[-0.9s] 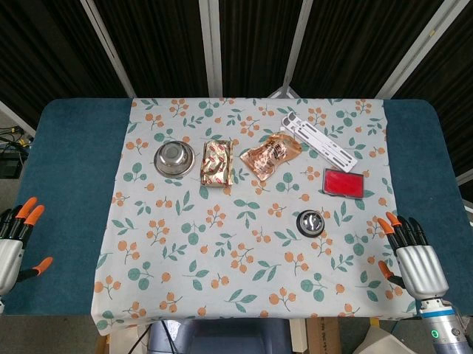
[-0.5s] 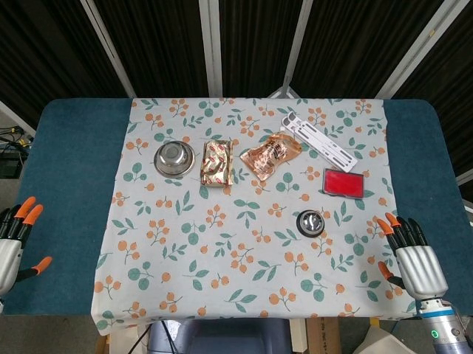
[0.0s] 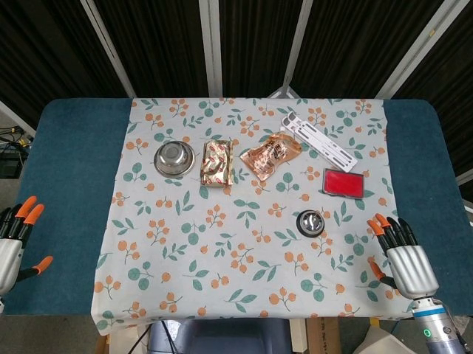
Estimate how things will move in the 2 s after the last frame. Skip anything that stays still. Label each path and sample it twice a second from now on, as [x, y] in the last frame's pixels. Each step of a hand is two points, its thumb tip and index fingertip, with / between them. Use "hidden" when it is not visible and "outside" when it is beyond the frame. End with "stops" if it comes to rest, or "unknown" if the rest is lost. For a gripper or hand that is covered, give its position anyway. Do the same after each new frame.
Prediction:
right hand: [371, 263]/[369, 221] [342, 249]/[329, 218] [322, 245]/[313, 217] [311, 246]/[301, 217] [321, 233]/[312, 202]

